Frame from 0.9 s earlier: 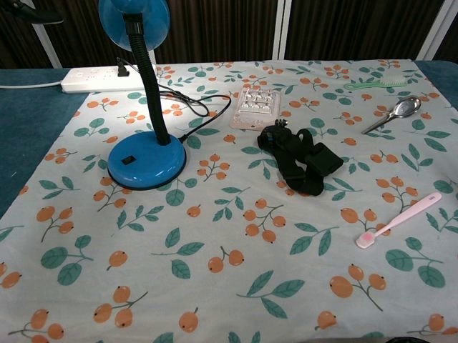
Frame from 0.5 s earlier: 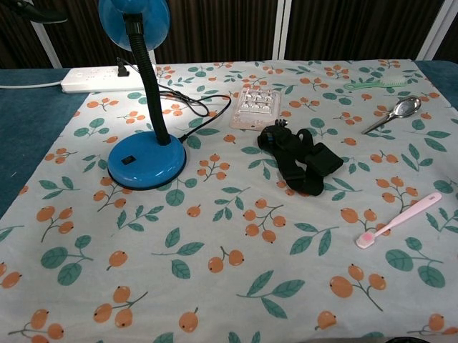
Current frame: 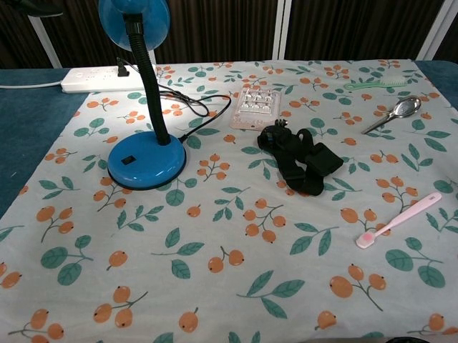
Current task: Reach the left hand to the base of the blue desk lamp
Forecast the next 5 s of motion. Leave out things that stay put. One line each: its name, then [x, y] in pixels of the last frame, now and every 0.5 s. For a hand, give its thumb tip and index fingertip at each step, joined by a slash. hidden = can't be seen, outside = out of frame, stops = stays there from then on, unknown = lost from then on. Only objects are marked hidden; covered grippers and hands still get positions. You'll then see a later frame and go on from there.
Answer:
left robot hand: [0, 56]/[63, 12] outside outside [17, 175]/[64, 139] [50, 180]/[94, 144] [73, 182]/[113, 150] [87, 184]/[125, 156] [93, 185]/[132, 159] [95, 186]/[133, 158] [95, 185]/[133, 157] [87, 167]/[125, 135]

